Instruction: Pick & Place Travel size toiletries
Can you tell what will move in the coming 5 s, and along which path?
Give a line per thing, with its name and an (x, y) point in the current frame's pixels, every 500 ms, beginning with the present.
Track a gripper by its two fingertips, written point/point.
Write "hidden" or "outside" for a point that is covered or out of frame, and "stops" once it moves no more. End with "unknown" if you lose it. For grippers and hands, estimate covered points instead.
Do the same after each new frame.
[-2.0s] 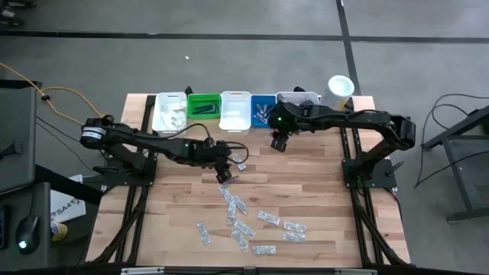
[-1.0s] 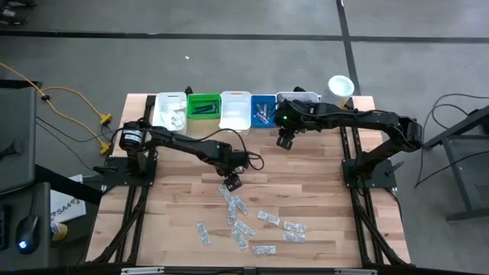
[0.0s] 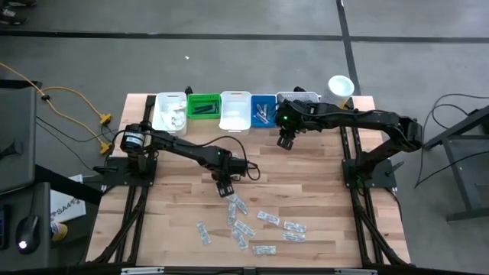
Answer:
silver nail clipper: (233, 178) hidden hidden (269, 160) (272, 160) (273, 160) (271, 155) (265, 138) (260, 112) stops
robot's left gripper: (222, 177)/(224, 183) (231, 175)/(231, 177) (249, 164)/(249, 166) (260, 161)/(260, 164) (266, 162)/(265, 164) (266, 162)/(266, 165) (263, 159)/(263, 167) (237, 144)/(239, 152) (219, 129)/(222, 137) (215, 127)/(219, 135) (215, 131)/(218, 139)
robot's right gripper: (281, 131)/(283, 124) (285, 143)/(288, 137) (276, 165)/(277, 158) (274, 169)/(275, 161) (269, 168)/(271, 155) (270, 164)/(271, 159) (270, 164)/(270, 162) (270, 130)/(271, 128) (265, 109)/(266, 108) (263, 109)/(269, 104) (265, 122)/(270, 114)

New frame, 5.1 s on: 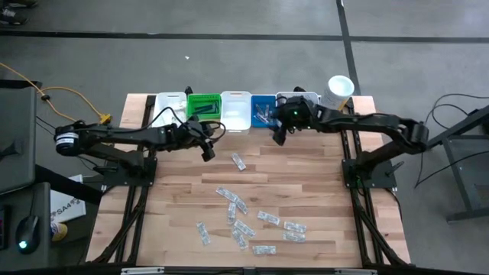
robot's left gripper: (215, 131)/(219, 139) (226, 133)/(230, 141) (231, 137)/(237, 146) (236, 148)/(241, 157) (233, 150)/(238, 159) (231, 155)/(236, 162) (229, 155)/(229, 156) (228, 120)/(228, 120) (232, 109)/(232, 109) (234, 109)/(235, 113) (226, 107)/(228, 112)
robot's right gripper: (267, 126)/(271, 118) (271, 129)/(274, 122) (279, 130)/(282, 122) (284, 131)/(287, 124) stops

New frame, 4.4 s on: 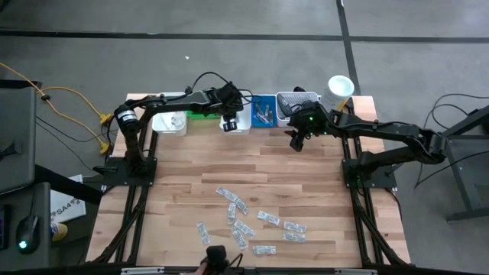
robot's left gripper: (234, 110)/(235, 112) (229, 106)/(231, 111) (220, 118)/(223, 123) (208, 137)/(211, 141) (200, 159)/(203, 164) (214, 177)/(217, 180) (219, 184)/(223, 187) (221, 185)/(225, 188) (220, 185)/(225, 189) (221, 187)/(224, 191) (216, 190)/(219, 193)
robot's right gripper: (284, 131)/(287, 125) (285, 132)/(288, 126) (285, 133)/(288, 127) (285, 137)/(287, 132) (283, 158)/(286, 152) (284, 171)/(286, 164) (285, 173)/(286, 166) stops

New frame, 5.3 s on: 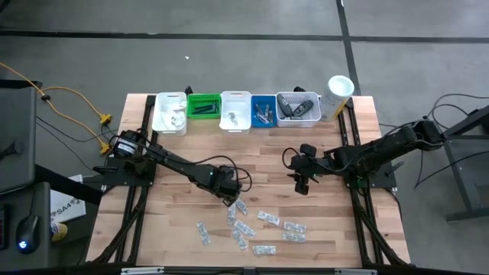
robot's left gripper: (216, 192)/(216, 192) (224, 172)/(224, 172) (229, 142)/(229, 142) (229, 114)/(229, 114) (231, 114)/(232, 115) (229, 112)/(234, 116) (227, 125)/(231, 130) (217, 137)/(221, 143) (211, 148)/(216, 153) (207, 170)/(211, 176) (200, 195)/(202, 202)
robot's right gripper: (287, 175)/(289, 168) (278, 163)/(280, 156) (278, 152)/(281, 146) (278, 149)/(280, 142) (278, 149)/(280, 142) (279, 150)/(282, 143) (282, 154)/(284, 147) (285, 156)/(287, 150) (286, 161)/(287, 154) (288, 166)/(289, 159) (289, 168)/(289, 161)

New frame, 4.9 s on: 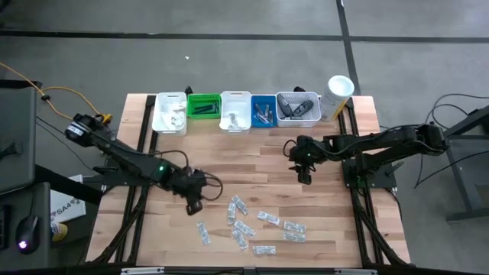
robot's left gripper: (202, 192)/(203, 198) (199, 205)/(201, 212) (205, 221)/(208, 227) (203, 224)/(206, 232) (199, 219)/(202, 232) (199, 218)/(202, 230) (200, 220)/(201, 225) (205, 218)/(205, 218) (227, 158)/(227, 158) (232, 111)/(232, 111) (233, 106)/(233, 106)

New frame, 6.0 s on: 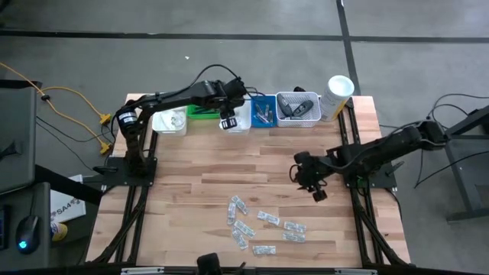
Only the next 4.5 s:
small white sachet: (295, 227) (295, 227) (295, 227) (295, 227) (295, 227) (295, 227) (295, 227) hidden (285, 191) (270, 156)
robot's left gripper: (228, 105)/(230, 111) (221, 125)/(223, 130) (217, 136)/(219, 141) (217, 138)/(219, 144) (217, 138)/(219, 144) (217, 138)/(219, 144) (217, 138)/(219, 144) (217, 139)/(219, 144) (216, 135)/(218, 140) (226, 130)/(228, 135)
robot's right gripper: (297, 188)/(294, 181) (303, 213)/(298, 207) (308, 225)/(301, 221) (297, 225)/(290, 222) (300, 225)/(292, 223) (299, 228)/(292, 227) (301, 226)/(296, 225) (298, 223)/(298, 223) (286, 193)/(286, 193) (267, 150)/(267, 150)

